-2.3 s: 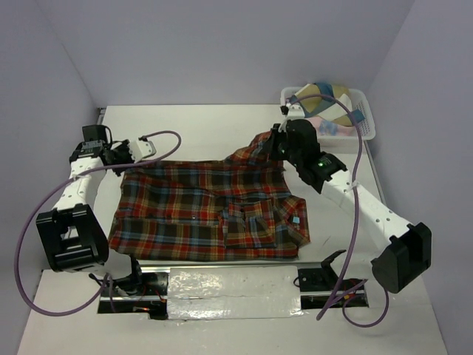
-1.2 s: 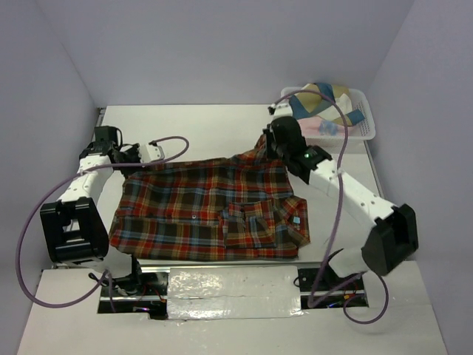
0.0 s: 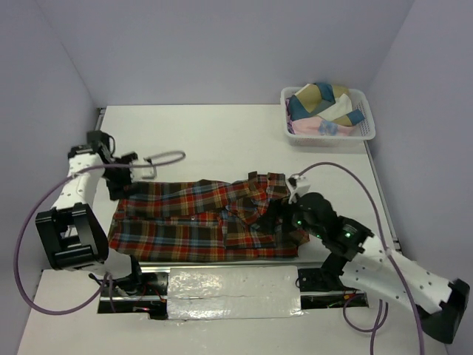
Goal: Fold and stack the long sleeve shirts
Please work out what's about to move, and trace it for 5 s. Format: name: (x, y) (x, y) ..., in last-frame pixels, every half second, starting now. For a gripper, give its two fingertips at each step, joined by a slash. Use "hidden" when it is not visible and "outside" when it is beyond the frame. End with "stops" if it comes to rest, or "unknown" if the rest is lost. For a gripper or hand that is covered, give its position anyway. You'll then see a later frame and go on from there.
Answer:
robot's left gripper: (125, 175)/(128, 197) (125, 176)/(139, 185) (136, 186)/(136, 186) (130, 182)/(135, 184) (124, 164)/(136, 170) (161, 154)/(171, 163) (195, 156)/(202, 167) (208, 153)/(213, 166) (215, 156)/(221, 169) (215, 159)/(221, 171) (214, 160)/(220, 172)
robot's right gripper: (258, 219)/(277, 215) (284, 198)/(296, 202) (278, 193)/(278, 193) (278, 191)/(283, 193) (278, 175)/(289, 177) (277, 176)/(285, 177) (281, 171)/(281, 171) (274, 160)/(274, 160) (269, 177)/(275, 175) (272, 170)/(280, 168) (271, 172)/(283, 170)

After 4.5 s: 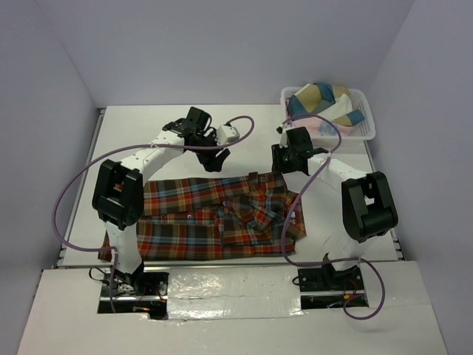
robot's left gripper: (216, 159)/(221, 171) (215, 160)/(220, 172) (213, 163)/(219, 175) (213, 163)/(219, 175) (213, 163)/(218, 175) (218, 163)/(223, 175) (230, 166)/(227, 187) (258, 182)/(247, 206) (267, 189)/(259, 210) (261, 190)/(261, 190) (246, 216)/(246, 216)
robot's right gripper: (272, 170)/(280, 168) (271, 172)/(283, 170) (271, 171)/(284, 170) (270, 176)/(283, 176) (277, 178)/(277, 178) (272, 173)/(272, 173) (263, 199)/(263, 199) (266, 205)/(266, 205) (266, 205)/(266, 205) (265, 201)/(277, 192) (271, 192)/(288, 185)

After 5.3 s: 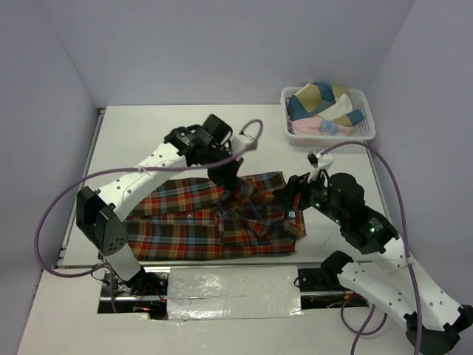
robot's left gripper: (234, 189)/(234, 189) (226, 178)/(226, 178) (227, 180)/(227, 180) (227, 179)/(227, 179) (213, 165)/(221, 178) (213, 180)/(205, 203) (220, 199)/(217, 223) (226, 209)/(226, 209) (224, 203)/(224, 203) (219, 186)/(219, 186) (215, 181)/(215, 181)
robot's right gripper: (273, 191)/(290, 184) (247, 196)/(260, 184) (217, 203)/(232, 193) (219, 196)/(219, 196) (219, 206)/(219, 206) (220, 211)/(220, 211) (223, 209)/(223, 209) (222, 208)/(223, 207) (254, 181)/(267, 180) (247, 204)/(258, 196) (220, 206)/(230, 191)

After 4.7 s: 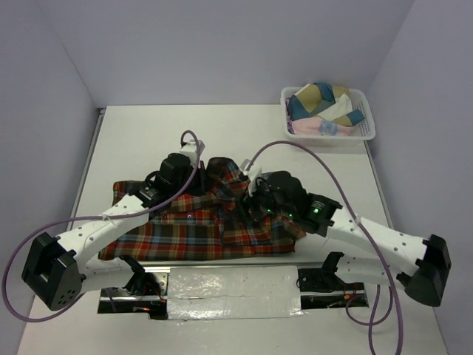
robot's left gripper: (214, 183)/(214, 183) (214, 179)/(214, 179) (204, 177)/(223, 183) (205, 190)/(210, 211) (217, 205)/(216, 220) (227, 190)/(227, 190) (235, 189)/(235, 189) (234, 226)/(234, 226) (231, 242)/(215, 258) (220, 206)/(221, 226) (225, 213)/(228, 232)
robot's right gripper: (230, 212)/(239, 198) (213, 203)/(221, 189) (220, 201)/(220, 201) (225, 214)/(225, 214) (231, 215)/(231, 215) (246, 202)/(246, 202) (250, 206)/(255, 198) (255, 217)/(265, 205) (256, 219)/(261, 217) (246, 232)/(259, 230) (242, 236)/(255, 235)

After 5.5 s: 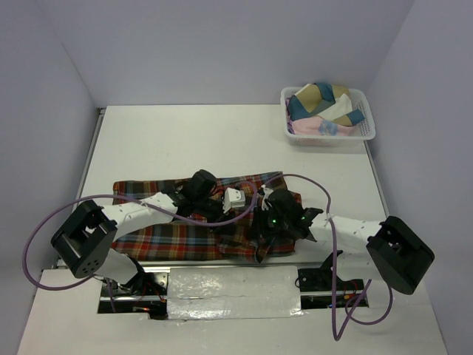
robot's left gripper: (233, 223)/(234, 233) (234, 229)/(234, 229) (243, 201)/(243, 201) (247, 188)/(247, 188) (252, 170)/(252, 170) (255, 153)/(255, 153) (256, 157)/(256, 157) (245, 191)/(245, 191) (243, 220)/(242, 221) (246, 215)/(235, 231) (236, 212)/(236, 217)
robot's right gripper: (246, 237)/(248, 237) (249, 229)/(249, 229) (260, 203)/(260, 203) (266, 192)/(266, 192) (270, 172)/(270, 172) (273, 158)/(273, 158) (274, 163)/(274, 163) (261, 193)/(268, 189) (267, 194)/(281, 190) (271, 205)/(276, 205) (271, 199)/(280, 202)

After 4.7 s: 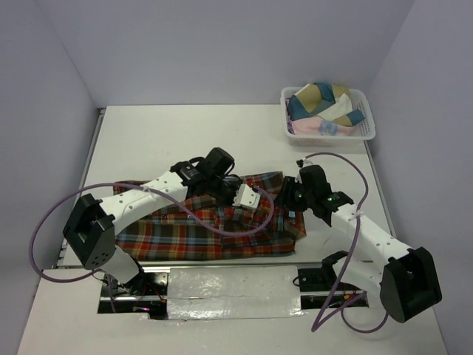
plaid long sleeve shirt: (205, 218) (205, 218) (205, 218) (205, 218) (205, 218) (205, 218) (197, 209) (188, 198) (188, 198) (187, 197) (191, 187)
robot's left gripper: (243, 207)/(242, 208) (239, 210)/(238, 215) (241, 204)/(240, 215) (240, 199)/(241, 214) (186, 156)/(198, 171) (113, 185)/(132, 194) (118, 195)/(118, 195) (111, 221)/(117, 225) (100, 199)/(109, 208) (115, 217)/(123, 223) (145, 218)/(149, 226)
robot's right gripper: (274, 202)/(283, 204) (269, 200)/(277, 202) (271, 184)/(271, 184) (266, 183)/(269, 184) (279, 173)/(297, 177) (285, 221)/(299, 229) (280, 214)/(281, 215) (254, 136)/(262, 138) (262, 156)/(275, 160) (252, 176)/(255, 177) (239, 124)/(243, 126)

